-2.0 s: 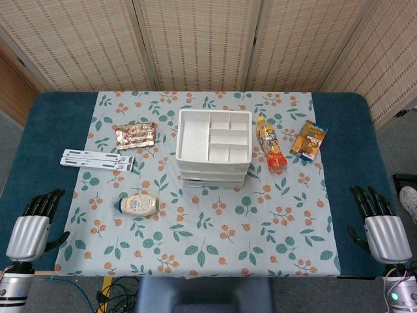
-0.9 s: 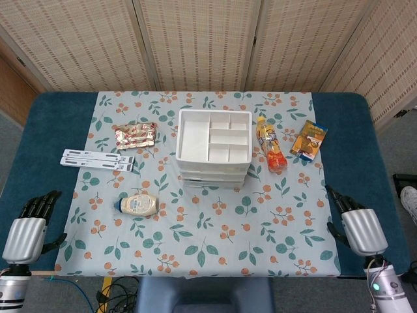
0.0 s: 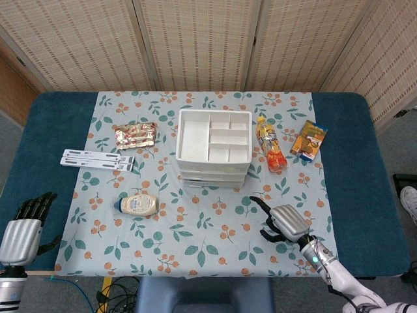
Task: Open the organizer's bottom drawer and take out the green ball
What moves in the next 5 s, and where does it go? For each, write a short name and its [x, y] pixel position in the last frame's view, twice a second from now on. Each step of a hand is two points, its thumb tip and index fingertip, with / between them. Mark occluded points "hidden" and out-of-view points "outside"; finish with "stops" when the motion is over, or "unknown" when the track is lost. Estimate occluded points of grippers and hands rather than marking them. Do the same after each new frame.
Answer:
right robot hand: [261, 231]/[250, 198] [233, 219]/[227, 190] [220, 210]/[216, 183] [213, 205]/[210, 179] [208, 203]/[205, 177] [205, 202]/[201, 178] [205, 201]/[199, 180] [206, 205]/[199, 184] [209, 211]/[203, 187] [219, 214]/[211, 188] [232, 212]/[224, 184]

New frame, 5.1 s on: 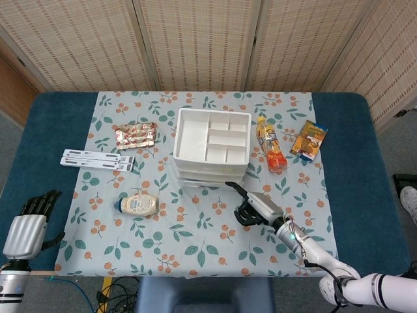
green ball: hidden hidden hidden [230, 187] [229, 205] [227, 206] [227, 206] [227, 206] [227, 206] [226, 206] [222, 204]
clear plastic drawer: [210, 178] [210, 178] [209, 181] [209, 190] [209, 195] stops
left robot hand: [64, 233]/[61, 192] [65, 233]/[62, 192] [64, 234]/[60, 193] [63, 234]/[60, 193] [64, 234]/[61, 193] [64, 234]/[61, 193] [61, 235]/[57, 194] [59, 235]/[55, 194] [58, 236]/[53, 194] stops
right robot hand: [235, 212]/[226, 183] [235, 207]/[226, 179] [230, 210]/[220, 189] [231, 221]/[219, 205] [234, 229]/[220, 209] [236, 230]/[220, 200] [237, 220]/[213, 194] [236, 208]/[216, 188] [234, 209]/[214, 191] [231, 210]/[211, 192] [228, 209]/[208, 192]

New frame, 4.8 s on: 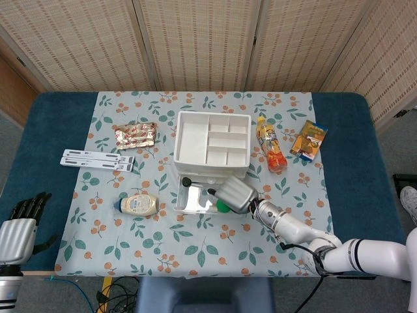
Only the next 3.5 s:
green ball: [223, 205] [221, 202] [224, 201] [242, 202] [256, 208] [257, 215] [255, 216] [250, 210]
right robot hand: [229, 209]/[208, 192] [227, 208]/[208, 192] [230, 207]/[213, 191] [248, 209]/[234, 192] [262, 216]/[251, 198] [262, 223]/[253, 205] [259, 224]/[251, 206] [262, 217]/[250, 196]

